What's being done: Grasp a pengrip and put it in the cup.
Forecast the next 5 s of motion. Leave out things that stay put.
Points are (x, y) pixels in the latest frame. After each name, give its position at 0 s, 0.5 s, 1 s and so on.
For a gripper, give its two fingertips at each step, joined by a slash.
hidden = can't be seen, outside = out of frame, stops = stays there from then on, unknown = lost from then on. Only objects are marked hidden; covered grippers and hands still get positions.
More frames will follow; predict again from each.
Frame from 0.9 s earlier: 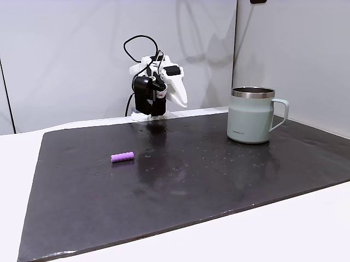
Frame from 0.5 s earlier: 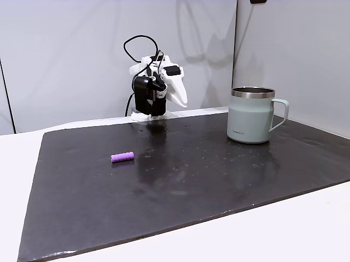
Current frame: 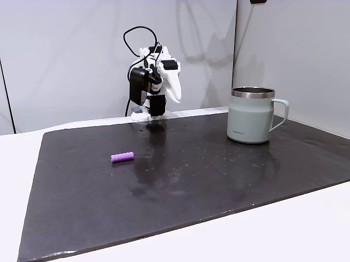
purple pen grip: (122, 157) (122, 157) (122, 157) (122, 157) (122, 157) (122, 157) (122, 157) (118, 141) (115, 77) (162, 47) (223, 56)
white robot gripper: (179, 100)/(178, 103) (159, 66)/(158, 69) (140, 79)/(137, 83) (123, 104)/(120, 106) (116, 133)/(114, 130) (122, 153)/(117, 147) (124, 160)/(120, 154) (118, 143)/(116, 139) (114, 77)/(115, 76) (163, 46)/(161, 47) (225, 55)/(219, 56)

